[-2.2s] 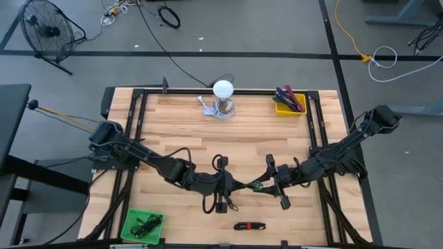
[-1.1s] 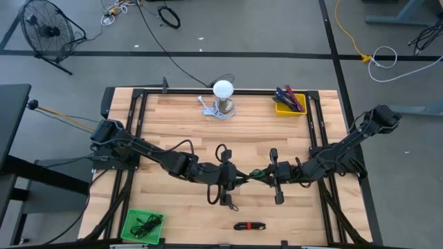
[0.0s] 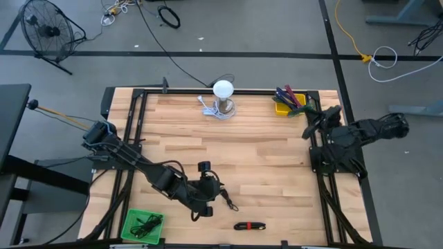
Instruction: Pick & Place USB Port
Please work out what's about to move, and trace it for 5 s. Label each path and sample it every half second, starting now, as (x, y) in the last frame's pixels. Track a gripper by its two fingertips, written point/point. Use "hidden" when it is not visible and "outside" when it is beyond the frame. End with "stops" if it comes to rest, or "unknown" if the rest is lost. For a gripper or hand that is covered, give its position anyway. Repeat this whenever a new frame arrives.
robot's right gripper: (303, 109)/(303, 109) (310, 102)/(310, 102) (297, 106)/(297, 106) (303, 94)/(303, 94) (299, 92)/(299, 92) (294, 94)/(294, 94) (295, 92)/(295, 92) (293, 94)/(294, 94) (290, 97)/(291, 97) (292, 99)/(294, 97) (290, 99)/(295, 95)

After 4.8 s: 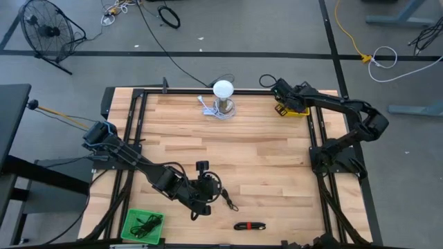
black cable with red strap: (249, 226) (249, 226) (249, 226) (249, 226) (249, 226) (249, 226) (249, 226) (249, 226) (249, 225) (247, 207) (246, 187)
robot's right gripper: (291, 99)/(296, 96) (289, 99)/(294, 94) (268, 119)/(272, 115) (253, 156)/(254, 150) (255, 193)/(254, 185) (257, 226)/(255, 218) (258, 227)/(257, 219) (258, 229)/(258, 221) (259, 227)/(259, 225) (255, 217)/(255, 217) (257, 187)/(257, 187)

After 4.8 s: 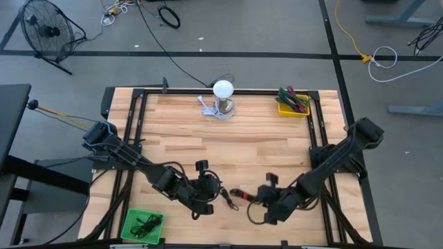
black cable with red strap: (245, 196) (247, 173) (244, 181) (246, 181) (249, 176) (252, 175) (251, 173) (244, 172) (242, 172) (232, 174) (197, 196)
robot's left gripper: (222, 182)/(222, 187) (226, 179)/(227, 183) (241, 189)/(241, 194) (245, 178)/(245, 183) (245, 174)/(245, 179) (249, 171)/(249, 176) (249, 169)/(250, 181) (252, 161)/(253, 172) (252, 167)/(252, 170) (241, 171)/(242, 173) (197, 201)/(197, 203)
robot's right gripper: (255, 200)/(255, 200) (256, 179)/(257, 179) (252, 186)/(252, 185) (253, 186)/(253, 186) (255, 182)/(255, 181) (255, 181)/(255, 181) (255, 180)/(255, 179) (252, 180)/(252, 179) (251, 180)/(251, 178) (256, 175)/(257, 166) (261, 168)/(262, 162)

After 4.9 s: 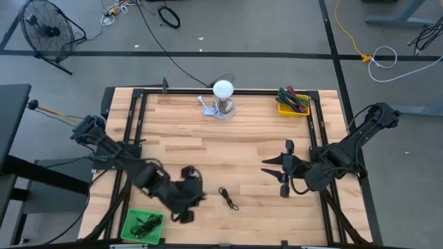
black cable with red strap: (197, 196) hidden hidden hidden hidden hidden (134, 220) stops
robot's left gripper: (207, 195)/(207, 197) (169, 210)/(169, 212) (147, 214)/(148, 216) (139, 216)/(140, 219) (140, 216)/(141, 219) (140, 214)/(142, 219) (143, 211)/(145, 217) (167, 199)/(167, 204) (205, 191)/(204, 196) (222, 189)/(220, 194) (224, 190)/(222, 195)
robot's right gripper: (261, 169)/(262, 162) (261, 167)/(262, 161) (261, 167)/(262, 161) (261, 167)/(262, 161) (261, 167)/(262, 161) (261, 167)/(262, 161) (261, 167)/(262, 161) (260, 168)/(261, 162) (257, 178)/(257, 172) stops

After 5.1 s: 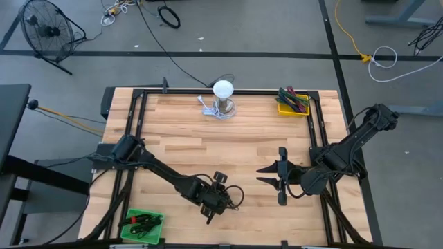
thin black cable: (228, 199) (228, 199) (230, 196) (224, 194) (219, 192) (215, 190) (211, 189) hidden hidden hidden hidden
robot's left gripper: (224, 191)/(222, 196) (228, 192)/(224, 201) (228, 196)/(227, 199) (226, 194)/(226, 195) (207, 201)/(207, 201) (207, 196)/(207, 198) (213, 188)/(213, 196) (210, 188)/(213, 196) (211, 192)/(211, 194) (205, 194)/(206, 195) (185, 206)/(185, 206)

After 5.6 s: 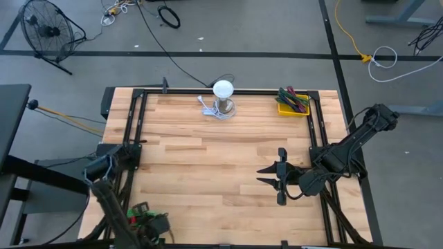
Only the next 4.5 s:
robot's left gripper: (153, 220)/(153, 221) (138, 227)/(139, 228) (137, 228)/(137, 228) (139, 226)/(140, 228) (139, 226)/(140, 228) (141, 225)/(142, 227) (142, 223)/(144, 228) (160, 218)/(161, 225) (191, 200)/(193, 206) (210, 155)/(214, 159)

